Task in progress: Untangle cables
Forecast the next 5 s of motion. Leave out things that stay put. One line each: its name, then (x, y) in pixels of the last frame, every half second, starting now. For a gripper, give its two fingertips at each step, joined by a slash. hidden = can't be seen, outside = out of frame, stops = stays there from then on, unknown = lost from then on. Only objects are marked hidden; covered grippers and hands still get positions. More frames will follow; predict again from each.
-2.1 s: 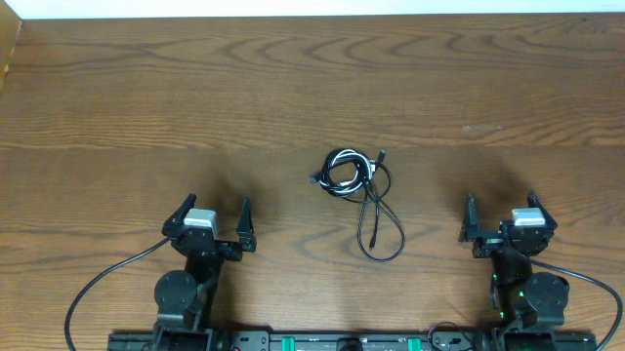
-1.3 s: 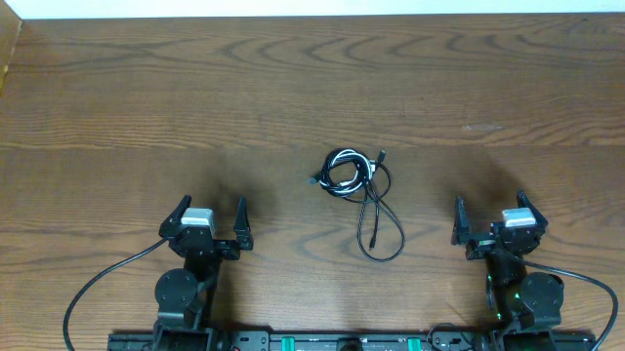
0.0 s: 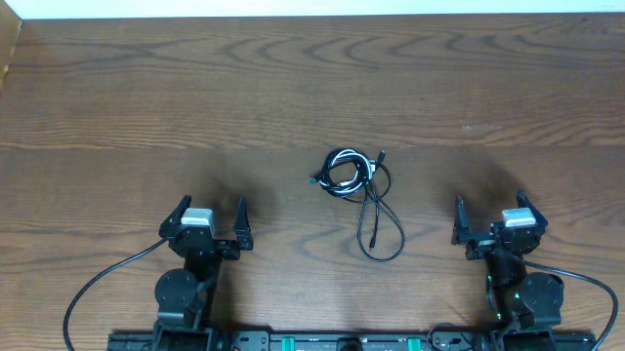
robot's left gripper: (187, 201)/(240, 205) (187, 201)/(240, 205) (187, 201)/(240, 205) (187, 201)/(240, 205) (187, 201)/(240, 205) (187, 201)/(240, 205) (186, 199)/(239, 203) (185, 199)/(239, 202) (183, 196)/(238, 200) (179, 193)/(235, 197) (169, 192)/(227, 193)

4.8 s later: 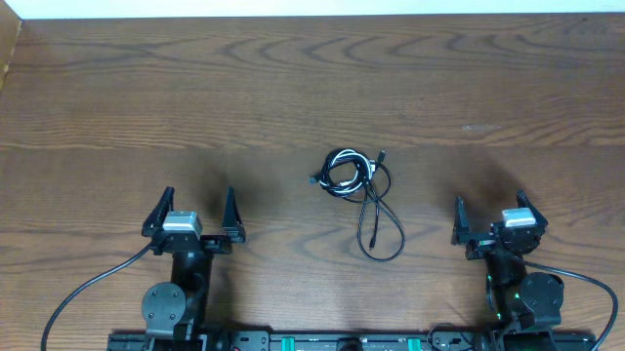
robot's left gripper: (170, 191)/(228, 193) (163, 190)/(224, 191) (163, 190)/(223, 191) (155, 185)/(218, 186) (156, 162)/(219, 163) (162, 161)/(223, 162) (166, 158)/(225, 156) (170, 150)/(228, 147) (185, 155)/(241, 157) (189, 162)/(243, 163) (193, 163)/(246, 161)

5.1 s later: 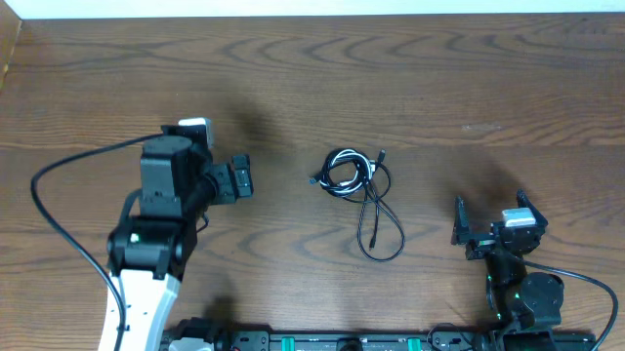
black cable: (363, 195) (363, 195) (363, 195) (363, 195) (363, 195) (363, 195) (363, 197) (359, 210) (355, 209) (350, 207) (351, 203)
white cable: (348, 172) (348, 172) (348, 172) (348, 172) (348, 172) (348, 172) (349, 173) (359, 181) (364, 186) stops
robot's left gripper: (193, 162)/(246, 159) (192, 155)/(245, 152) (198, 155)/(250, 152) (208, 175)/(253, 157) (237, 191)/(279, 169) (297, 201)/(335, 174) (329, 201)/(342, 187) (336, 191)/(338, 190) (337, 188)/(340, 187) (334, 187)/(337, 187) (336, 182)/(339, 182)
robot's right gripper: (457, 199)/(513, 193) (457, 199)/(513, 193) (457, 199)/(513, 193) (457, 199)/(513, 193) (457, 199)/(513, 193) (458, 199)/(513, 193) (458, 199)/(513, 193) (457, 199)/(513, 193) (458, 199)/(513, 193) (457, 199)/(513, 193) (429, 212)/(471, 196)

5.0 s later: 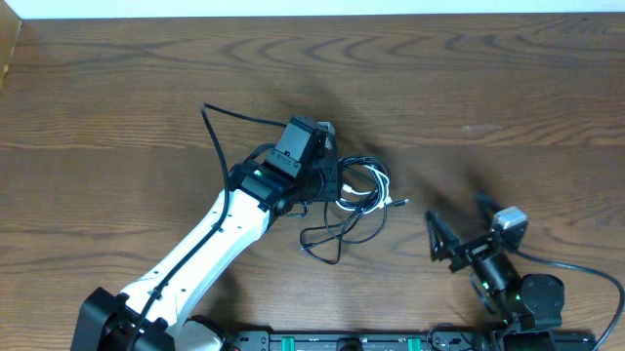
black cable: (351, 203) (359, 204) (384, 227) (394, 222) (384, 210) (341, 176) (364, 197) (375, 202) (383, 196) (375, 186) (366, 176)
white cable: (363, 189) (373, 190) (400, 215) (408, 211) (391, 204) (347, 168) (372, 191) (382, 193) (383, 184) (373, 175) (363, 165)
robot's left gripper: (336, 182)/(339, 182) (346, 185)/(349, 185) (377, 207)/(379, 207) (386, 204)/(389, 205) (376, 196)/(379, 197) (309, 162)/(312, 161) (346, 183)/(349, 183) (352, 188)/(355, 187) (362, 197)/(365, 196) (365, 203)/(367, 202) (339, 177)/(341, 176)
robot's right gripper: (429, 212)/(471, 196) (423, 223)/(433, 212) (419, 218)/(428, 214) (417, 216)/(418, 215) (410, 230)/(410, 229) (400, 245)/(401, 244) (401, 243)/(405, 234) (405, 233)/(413, 223) (413, 222)/(421, 222) (437, 214)/(437, 214) (430, 213)/(441, 219)

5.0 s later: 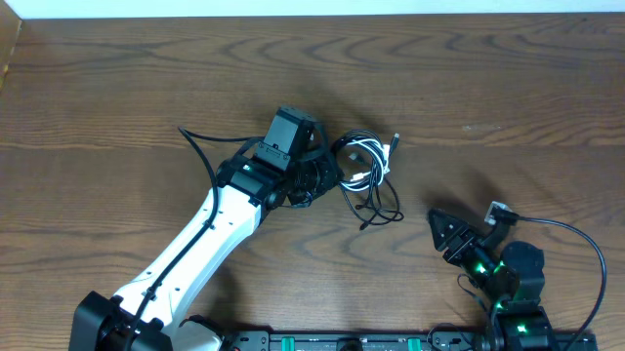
black cable: (366, 176) (359, 185) (377, 195) (397, 197) (400, 208) (398, 212) (396, 217) (394, 218) (389, 206) (385, 195) (378, 196)
white cable: (363, 165) (348, 169) (368, 179) (394, 181) (399, 186) (396, 190) (392, 195) (390, 196) (389, 184) (389, 172) (383, 175)
robot's left gripper: (339, 177)/(341, 176) (330, 196)/(331, 194) (352, 209)/(354, 206) (379, 211)/(380, 208) (368, 199)/(370, 197) (351, 185)/(354, 185) (341, 189)/(344, 190) (376, 210)/(378, 212) (394, 221)/(396, 223) (381, 206)/(384, 208) (354, 177)/(357, 179)
robot's right gripper: (430, 213)/(441, 219) (408, 219)/(423, 212) (405, 223)/(421, 212) (396, 230)/(411, 217) (402, 224)/(402, 224) (400, 226)/(400, 226) (407, 226)/(407, 226) (415, 223)/(415, 223) (417, 213)/(417, 213) (409, 218)/(415, 216) (396, 228)/(412, 219)

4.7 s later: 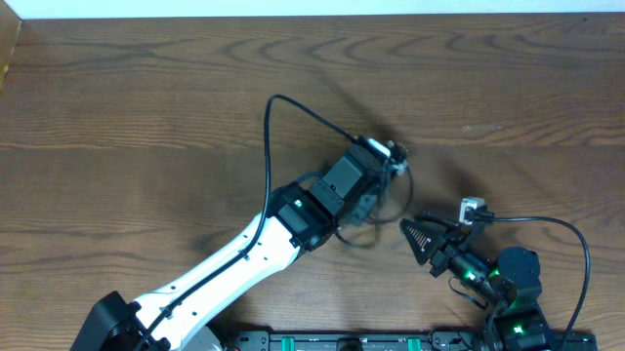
black cable: (383, 190) (375, 200) (368, 210) (369, 220) (375, 229) (380, 236) (388, 241) (400, 249) (400, 260) (399, 266) (401, 256)
white cable: (389, 167) (379, 181) (370, 195) (371, 206) (379, 216) (385, 222) (391, 230) (396, 240) (399, 250) (404, 258) (407, 252)
robot's left gripper: (359, 181)/(362, 183) (358, 197)/(360, 200) (341, 190)/(342, 192) (345, 204)/(346, 206) (361, 221)/(362, 222) (364, 223)/(365, 225) (381, 243)/(381, 245) (390, 258)/(390, 260) (397, 268)/(397, 270) (404, 285)/(404, 287) (405, 281)/(404, 283)
robot's right gripper: (402, 223)/(414, 218) (397, 227)/(414, 214) (402, 228)/(417, 209) (412, 212)/(431, 193) (416, 207)/(434, 190) (413, 211)/(429, 196) (415, 208)/(431, 194) (414, 209)/(434, 190) (411, 214)/(429, 194) (406, 222)/(411, 214) (415, 206)/(415, 206)

